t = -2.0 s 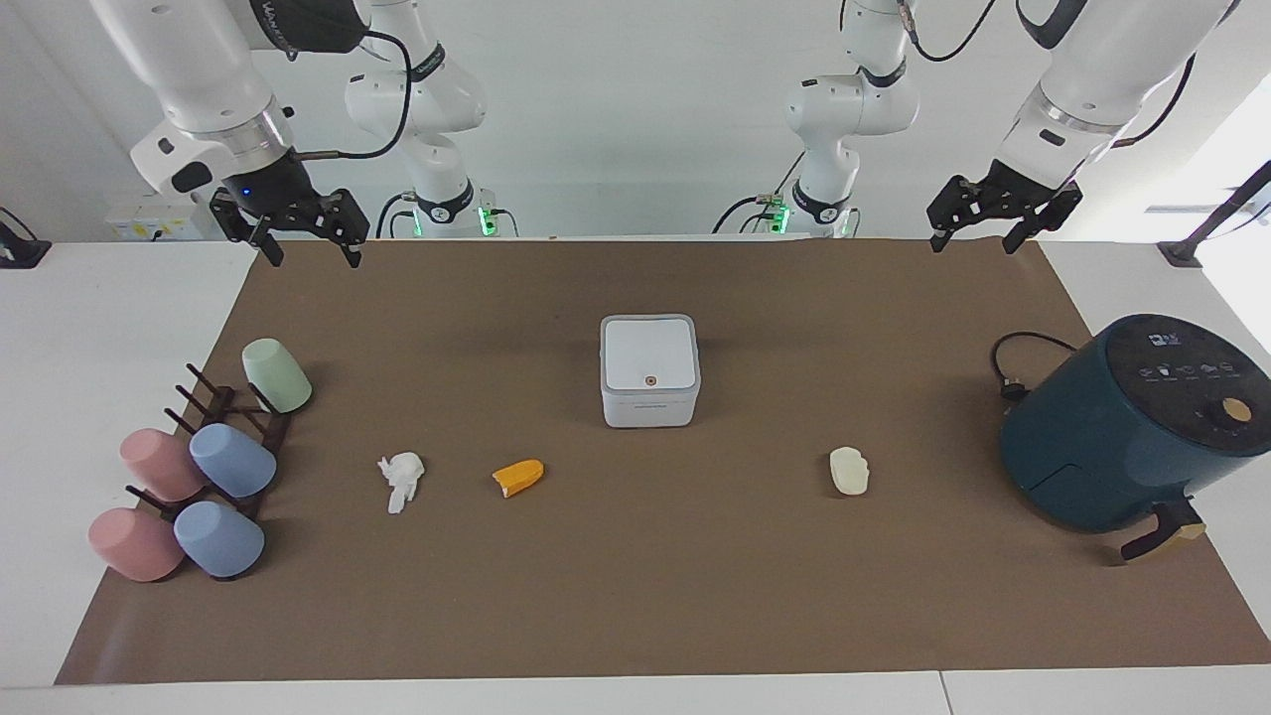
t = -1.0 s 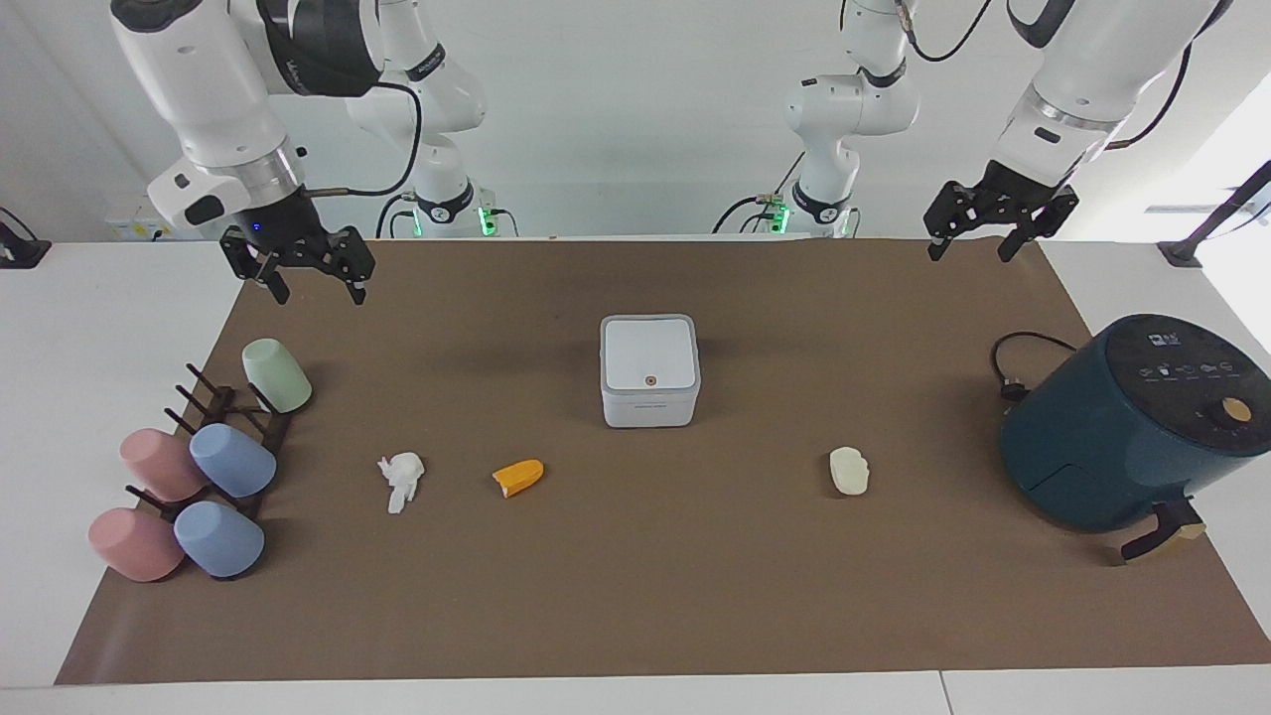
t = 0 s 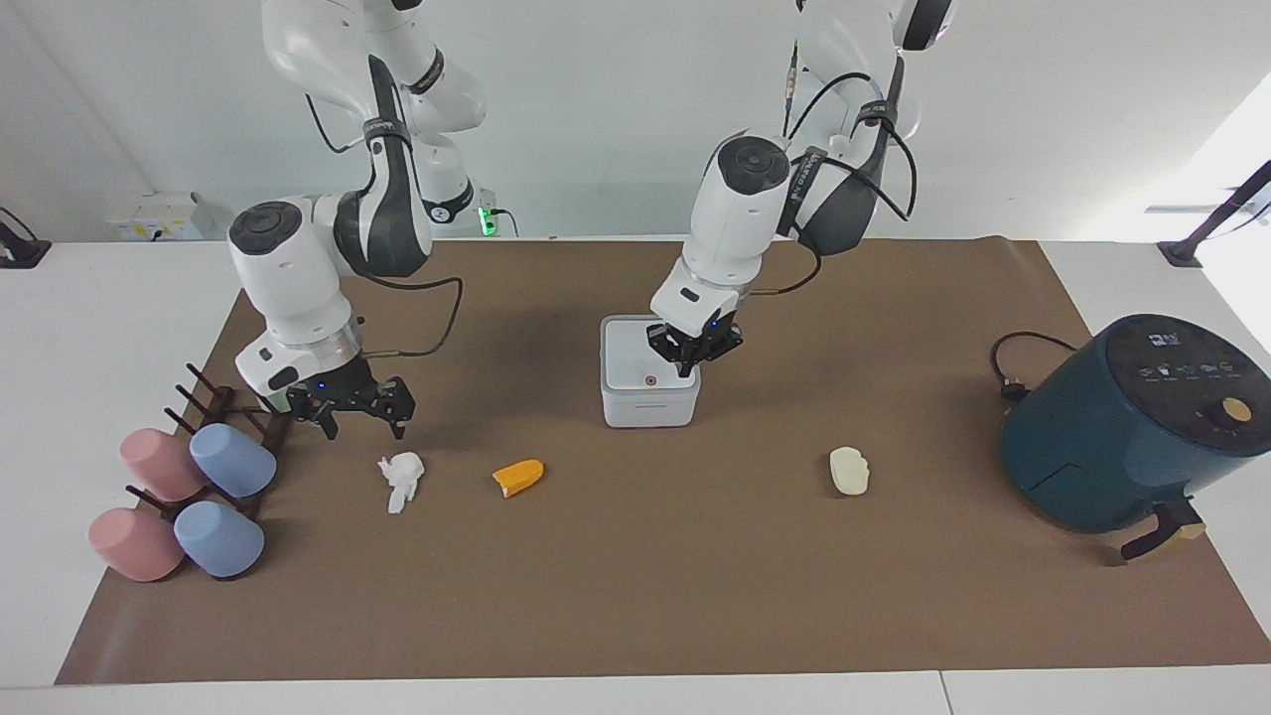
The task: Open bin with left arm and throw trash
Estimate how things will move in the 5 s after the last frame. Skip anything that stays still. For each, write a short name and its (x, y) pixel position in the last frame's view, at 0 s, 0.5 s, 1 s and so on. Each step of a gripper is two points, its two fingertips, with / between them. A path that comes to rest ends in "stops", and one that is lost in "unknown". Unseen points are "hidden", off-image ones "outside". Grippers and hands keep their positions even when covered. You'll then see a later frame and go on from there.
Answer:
white bin lid: (649, 352) (649, 352) (649, 352) (649, 352) (649, 352) (649, 352) (649, 341) (649, 317) stops
crumpled white tissue: (401, 479) (401, 479) (401, 479) (392, 455) (371, 375) (389, 369) (416, 367) (456, 367) (582, 364) (665, 364) (671, 357)
robot's left gripper: (681, 376)/(682, 376) (668, 381)/(669, 381) (660, 388)/(661, 388) (656, 388)/(657, 388) (653, 388)/(654, 388) (652, 388)/(653, 388) (653, 387)/(654, 387) (706, 354)/(707, 354) (810, 390)/(822, 391) (822, 439)/(877, 441) (824, 462)/(880, 467)
robot's right gripper: (337, 436)/(399, 436) (359, 468)/(416, 466) (371, 479)/(418, 478) (389, 454)/(394, 454) (367, 373)/(374, 373) (381, 366)/(387, 366) (416, 363)/(423, 363) (445, 362)/(451, 361) (590, 361)/(596, 360) (663, 367)/(669, 366) (676, 356)/(683, 356)

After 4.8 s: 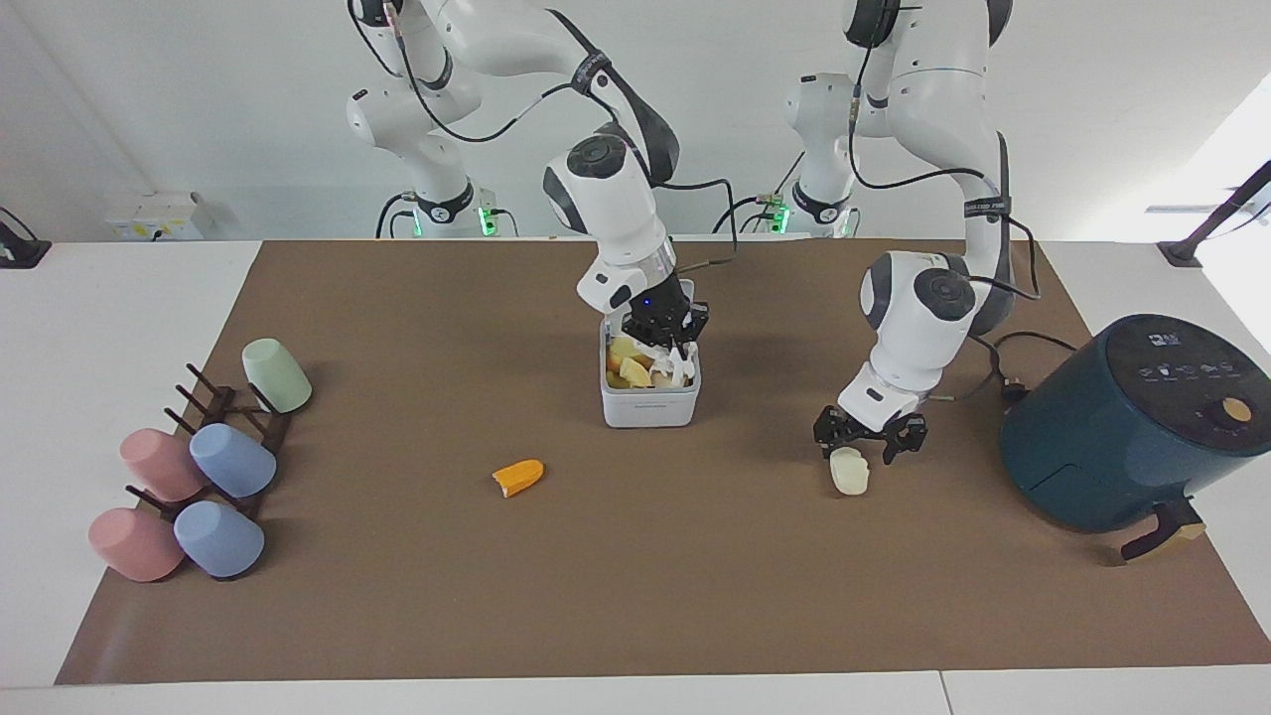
orange peel piece: (518, 477) (518, 477) (518, 477) (518, 477) (518, 477) (518, 477) (518, 477) (520, 476) (521, 469) (515, 413) (523, 366)
cream-colored scrap: (848, 471) (848, 471) (850, 472) (852, 478) (854, 465) (725, 396) (665, 376) (649, 370) stops
robot's left gripper: (829, 457)/(884, 462) (823, 465)/(878, 471) (823, 480)/(879, 485) (837, 486)/(860, 488) (847, 474)/(857, 474) (716, 400)/(723, 400) (654, 383)/(662, 383) (640, 373)/(647, 374) (635, 375)/(642, 376) (622, 370)/(656, 374) (630, 352)/(688, 357)
robot's right gripper: (678, 359)/(683, 358) (652, 353)/(684, 350) (578, 355)/(637, 353) (470, 371)/(532, 371) (424, 380)/(486, 381) (431, 409)/(484, 426) (469, 453)/(511, 483) (486, 470)/(519, 498) (509, 477)/(524, 489) (502, 417)/(520, 428) (507, 367)/(527, 375)

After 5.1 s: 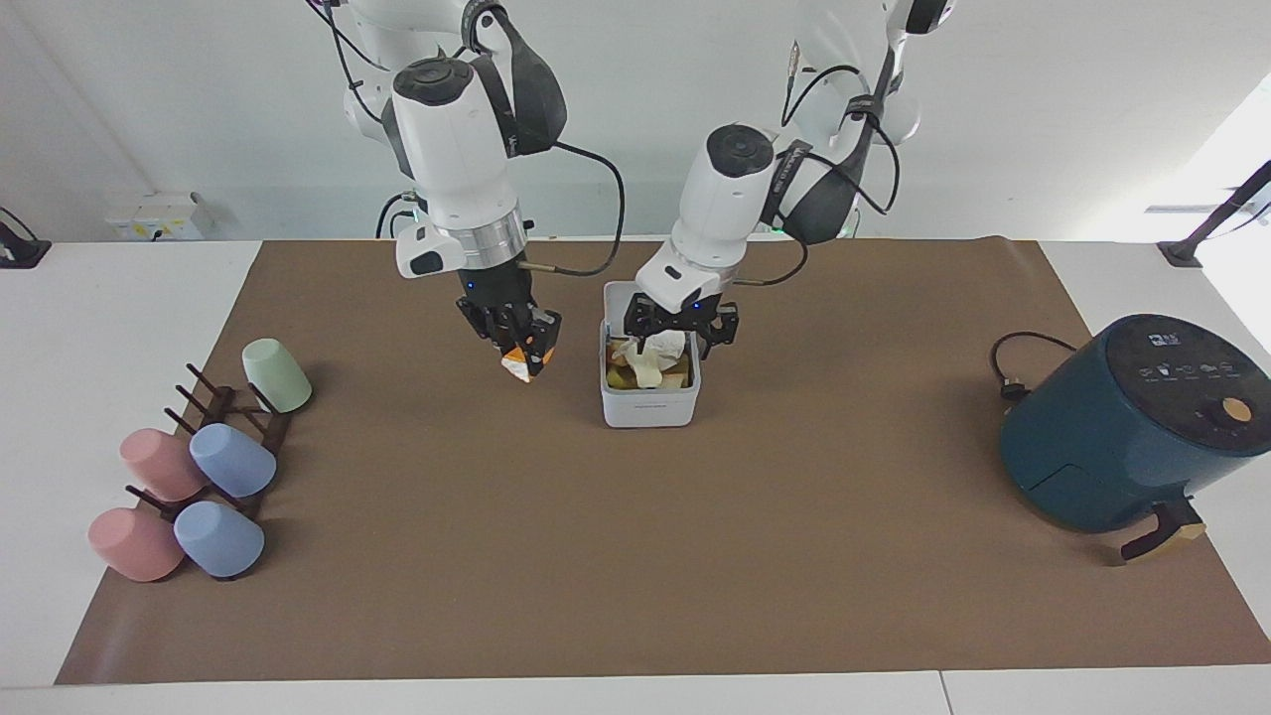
orange peel piece: (524, 360) (611, 348) (638, 353) (664, 360) (677, 371) stops
robot's left gripper: (641, 353)/(699, 357) (816, 355)/(876, 350) (913, 283)/(977, 286) (910, 258)/(976, 261) (907, 253)/(973, 257) (910, 253)/(976, 257) stops
robot's right gripper: (514, 364)/(535, 372) (621, 356)/(644, 358) (646, 357)/(668, 357) (631, 352)/(680, 353) (578, 354)/(636, 360) (443, 350)/(506, 356) (382, 329)/(450, 335) (371, 312)/(441, 317) (335, 305)/(406, 307) (302, 295)/(374, 296) (295, 295)/(365, 297)

